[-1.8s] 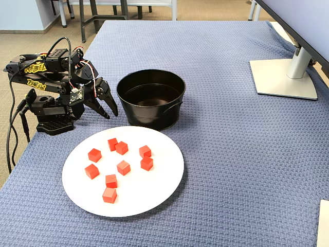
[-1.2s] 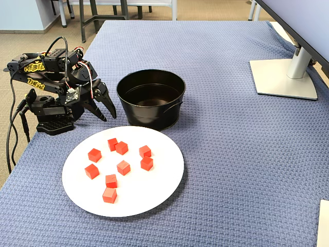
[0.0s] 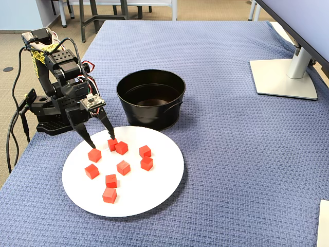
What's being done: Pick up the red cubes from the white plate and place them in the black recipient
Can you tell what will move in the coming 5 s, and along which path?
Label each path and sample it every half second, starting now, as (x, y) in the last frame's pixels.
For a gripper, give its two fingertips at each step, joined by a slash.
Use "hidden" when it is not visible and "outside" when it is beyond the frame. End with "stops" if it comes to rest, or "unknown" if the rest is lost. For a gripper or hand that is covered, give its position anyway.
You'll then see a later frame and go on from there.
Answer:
red cube: (113, 144) (113, 144) (113, 144) (113, 144) (113, 144) (113, 144) (108, 120) (125, 89) (153, 90) (163, 99) (163, 99)
gripper: (97, 150)/(108, 145) (109, 144)/(120, 137) (111, 143)/(123, 136) (109, 148)/(122, 142) (108, 150)/(118, 146) (107, 151)/(115, 147) (107, 135)/(109, 134) (121, 88)/(123, 87) (136, 76)/(151, 65) (113, 135)/(129, 126) (115, 152)/(127, 144)

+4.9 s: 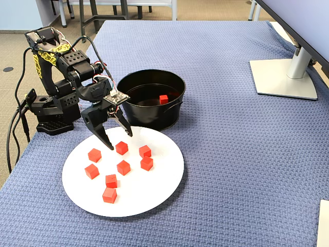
red cube: (121, 148) (122, 143) (123, 138) (125, 102) (144, 89) (149, 102) stops
red cube: (95, 155) (95, 155) (95, 155) (95, 155) (95, 155) (95, 155) (95, 155) (95, 155) (95, 155) (95, 155) (113, 123)
gripper: (116, 151)/(128, 143) (120, 153)/(131, 145) (123, 148)/(124, 147) (115, 99)/(117, 98) (142, 83)/(154, 72) (100, 129)/(123, 117) (96, 147)/(114, 135) (93, 154)/(112, 142) (92, 161)/(110, 149) (92, 163)/(104, 155) (98, 158)/(99, 157)

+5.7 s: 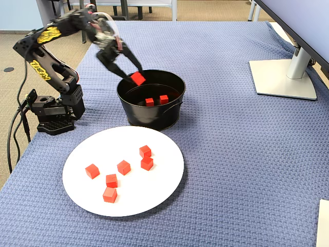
red cube: (138, 79) (150, 102) (152, 107) (152, 107) (152, 107) (152, 107) (152, 107) (152, 107) (162, 105) stops
red cube: (92, 171) (92, 171) (92, 171) (92, 171) (92, 171) (94, 164) (106, 128) (135, 87) (137, 102) (136, 108) (136, 108)
gripper: (137, 83)/(138, 81) (125, 97)/(145, 83) (98, 154)/(123, 142) (87, 174)/(110, 163) (86, 179)/(107, 169) (87, 180)/(89, 179) (102, 141)/(104, 140) (138, 87)/(140, 85) (135, 89)/(153, 75) (129, 146)/(146, 134) (134, 162)/(148, 151)

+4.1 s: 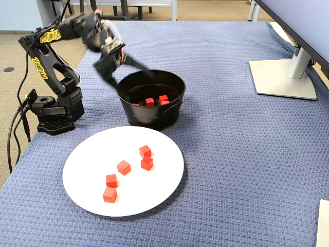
red cube: (147, 163) (147, 163) (147, 163) (147, 163) (147, 163) (147, 163) (143, 161) (129, 123) (138, 107) (154, 99) (154, 99)
gripper: (131, 98)/(151, 85) (130, 150)/(146, 139) (135, 164)/(149, 154) (138, 172)/(150, 163) (143, 168)/(153, 159) (145, 170)/(153, 163) (144, 168)/(146, 167) (120, 132)/(122, 131) (143, 83)/(145, 82) (144, 108)/(161, 94) (140, 152)/(158, 140)

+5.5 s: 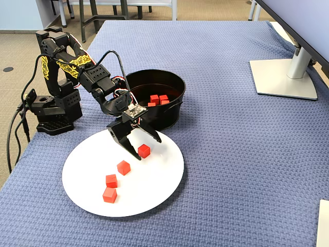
red cube: (144, 151) (144, 151) (142, 144) (135, 113) (149, 86) (151, 90) (153, 95) (154, 97) stops
gripper: (144, 160)/(158, 149) (143, 158)/(154, 150) (145, 156)/(147, 155) (125, 107)/(126, 106) (145, 82)/(151, 77) (139, 113)/(159, 98) (107, 155)/(126, 143) (111, 171)/(130, 158) (112, 176)/(129, 163) (118, 176)/(132, 165) (123, 173)/(129, 169)

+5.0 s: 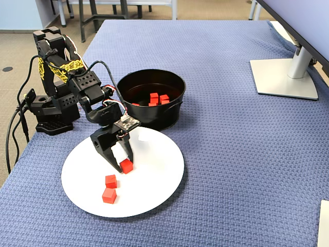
red cube: (154, 97) (154, 97) (154, 97) (152, 98) (147, 99) stops
red cube: (126, 166) (137, 131) (147, 97) (153, 81) (156, 93) (157, 98) stops
red cube: (111, 181) (111, 181) (111, 181) (111, 181) (111, 181) (111, 181) (111, 181) (111, 181) (111, 181) (111, 181) (111, 170)
gripper: (123, 173)/(129, 169) (121, 159)/(123, 158) (139, 105)/(141, 104) (148, 78)/(156, 70) (133, 134)/(149, 123) (111, 177)/(131, 167) (101, 176)/(120, 169) (100, 187)/(117, 181) (101, 190)/(111, 187) (104, 190)/(113, 186) (105, 188)/(107, 187)

